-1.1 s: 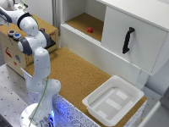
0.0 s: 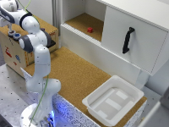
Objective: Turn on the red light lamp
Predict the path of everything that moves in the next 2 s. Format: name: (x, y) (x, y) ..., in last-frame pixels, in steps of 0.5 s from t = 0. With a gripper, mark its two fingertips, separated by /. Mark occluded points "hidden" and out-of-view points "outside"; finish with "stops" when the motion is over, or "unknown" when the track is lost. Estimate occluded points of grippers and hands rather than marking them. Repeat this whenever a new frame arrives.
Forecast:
gripper: (11, 27)/(11, 27) (11, 24)/(11, 24) (13, 20)/(13, 21) (21, 19)/(12, 22) (21, 19)/(11, 21)

